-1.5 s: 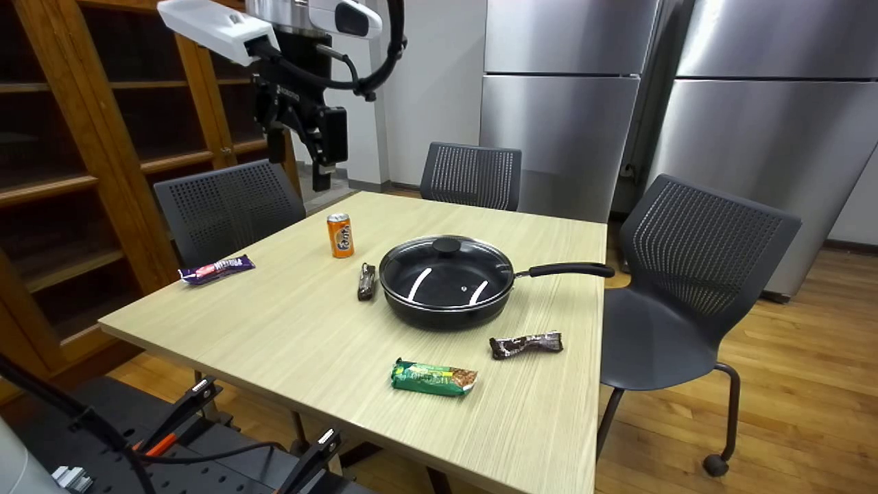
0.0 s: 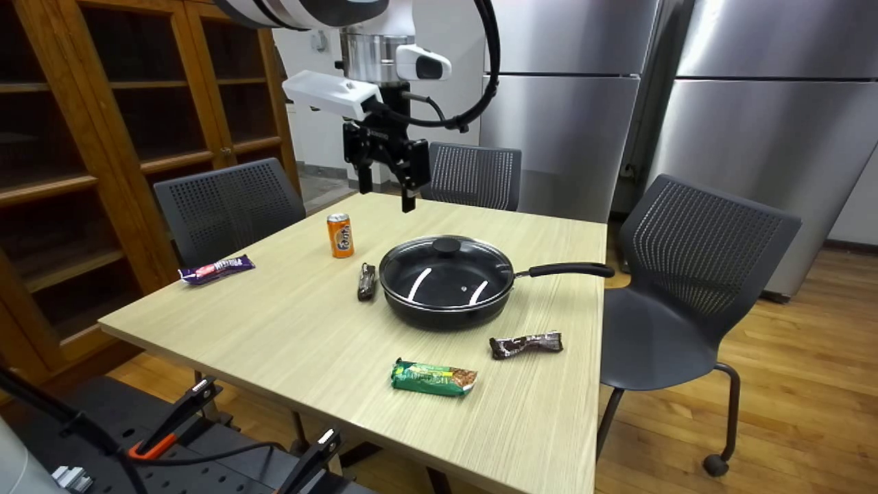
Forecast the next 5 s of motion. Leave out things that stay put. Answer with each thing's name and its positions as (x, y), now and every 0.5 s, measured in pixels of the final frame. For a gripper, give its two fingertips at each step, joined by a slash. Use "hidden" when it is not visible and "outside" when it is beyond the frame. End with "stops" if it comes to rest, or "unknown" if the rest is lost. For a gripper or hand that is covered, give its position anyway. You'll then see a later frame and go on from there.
gripper: (409, 209)/(368, 194) (430, 219)/(391, 206) (440, 228)/(404, 216) (448, 233)/(413, 222) (453, 242)/(420, 230) (456, 248)/(423, 238) (459, 250)/(427, 240) (461, 252)/(429, 243) stops

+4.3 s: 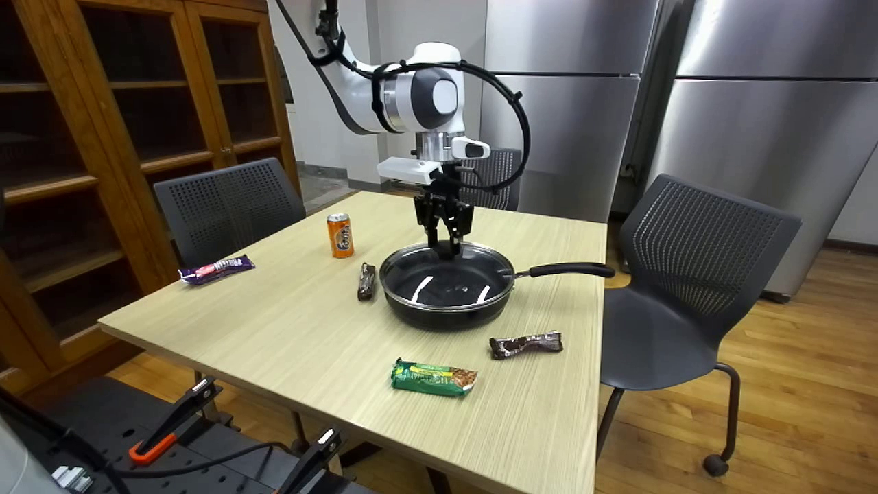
glass pan lid with black knob: (447, 276) (446, 270) (441, 264) (416, 259) (388, 254) (350, 259) (316, 269) (286, 276) (270, 285) (257, 295) (252, 298)
gripper: (455, 255)/(434, 249) (455, 255)/(434, 249) (454, 243)/(432, 237) (433, 233)/(412, 227) (396, 231)/(375, 226) (355, 233)/(334, 231) (321, 243)/(299, 242) (293, 249)/(269, 250) (270, 255)/(245, 257) (263, 267)/(238, 269) (261, 271)/(236, 273)

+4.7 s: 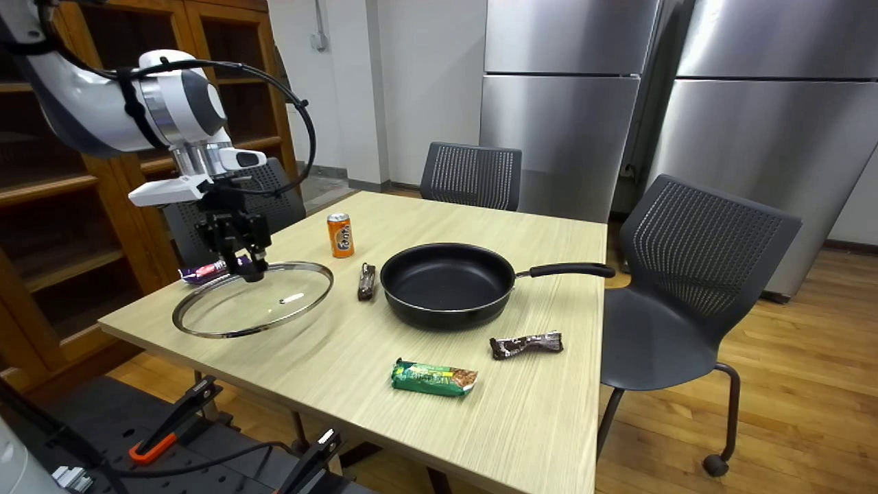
gripper: (262, 270)/(237, 271) (261, 271)/(236, 272) (260, 272)/(235, 272) (265, 275)/(240, 274) (271, 278)/(246, 277) (273, 281)/(248, 280) (274, 282)/(250, 281) (274, 282)/(249, 281) (276, 267)/(240, 265) (260, 250)/(222, 249) (259, 251)/(221, 249)

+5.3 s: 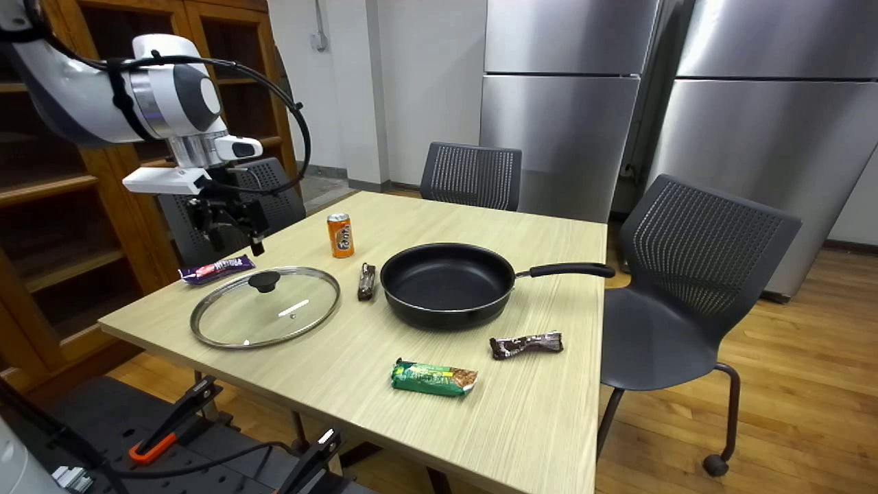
gripper: (259, 252)/(221, 250) (259, 252)/(223, 247) (252, 249)/(218, 242) (237, 250)/(204, 242) (226, 257)/(194, 249) (226, 263)/(195, 253) (229, 266)/(200, 256) (232, 268)/(205, 257) (228, 271)/(213, 265) (223, 269)/(219, 267) (219, 254)/(216, 253)

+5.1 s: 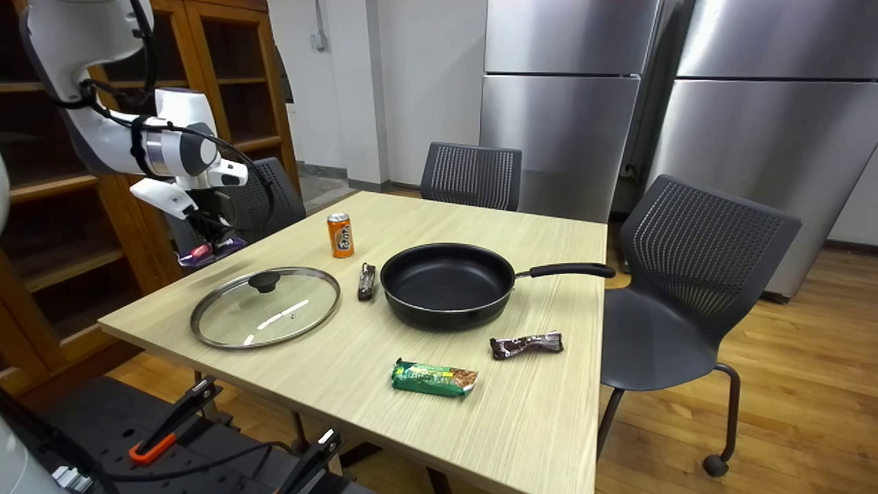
purple candy bar: (213, 251) (221, 240) (241, 232) (270, 228) (302, 229) (333, 231) (360, 233) (385, 235) (402, 240) (412, 249) (419, 255)
gripper: (219, 252)/(215, 251) (228, 240)/(224, 238) (251, 233)/(247, 231) (281, 230)/(277, 229) (311, 231)/(306, 229) (342, 233)/(337, 231) (368, 236)/(364, 234) (393, 238)/(389, 236) (409, 244)/(405, 242) (417, 253)/(413, 251) (425, 261)/(422, 259)

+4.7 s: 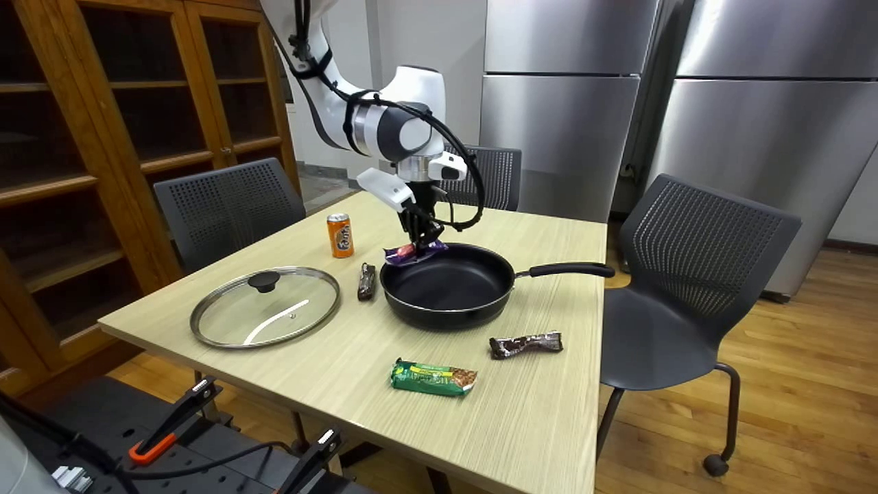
purple candy bar: (416, 252) (422, 258) (425, 262) (427, 267) stops
gripper: (421, 257)/(417, 254) (428, 264)/(425, 261) (432, 268)/(429, 266) (435, 273)/(428, 268) (439, 266)/(421, 252) (417, 249)/(396, 233) (388, 242)/(363, 229) (374, 244)/(346, 233) (372, 250)/(343, 241) (373, 252)/(343, 244) (377, 258)/(347, 251)

